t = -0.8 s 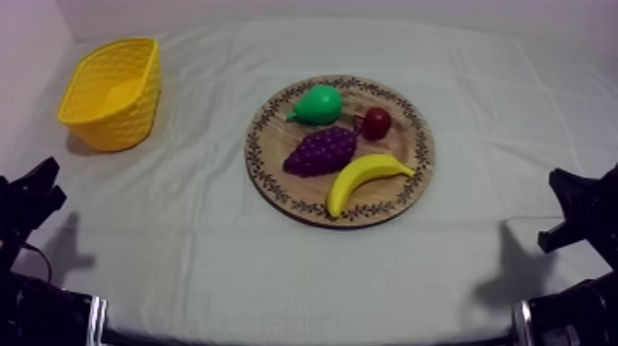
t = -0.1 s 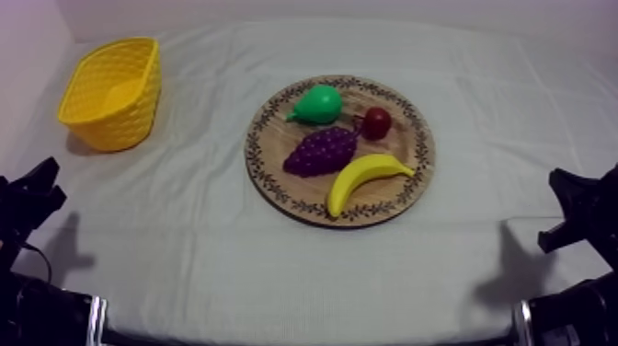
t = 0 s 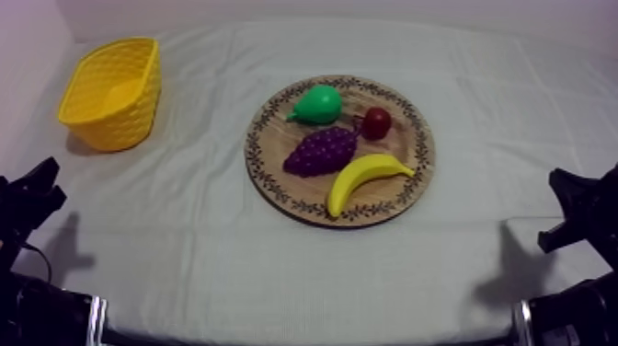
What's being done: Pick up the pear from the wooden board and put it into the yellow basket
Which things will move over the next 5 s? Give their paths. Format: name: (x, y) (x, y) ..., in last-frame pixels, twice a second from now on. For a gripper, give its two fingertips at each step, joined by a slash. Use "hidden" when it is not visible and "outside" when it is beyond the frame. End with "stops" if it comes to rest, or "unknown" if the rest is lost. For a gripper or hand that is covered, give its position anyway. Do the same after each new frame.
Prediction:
robot's left gripper: (47, 163)/(47, 163) (48, 163)/(48, 163) (42, 122)/(42, 122) outside outside (268, 22)/(270, 24) (288, 36)/(306, 66) (296, 57)/(320, 99) (302, 79)/(325, 122) (311, 89)/(331, 127) (308, 92)/(325, 120)

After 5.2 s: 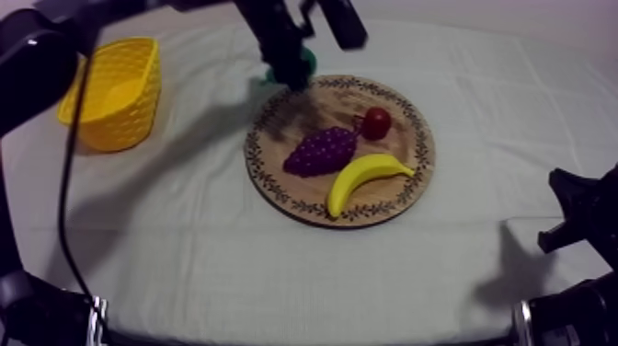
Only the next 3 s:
green toy pear: (292, 66) (167, 21) (122, 27) (128, 66) (129, 91) (124, 95) (124, 95)
robot's left gripper: (284, 64)/(303, 91) outside (91, 27)/(122, 36) (75, 26)/(114, 35) (14, 31)/(27, 29) (32, 120)/(32, 120) (57, 164)/(57, 164)

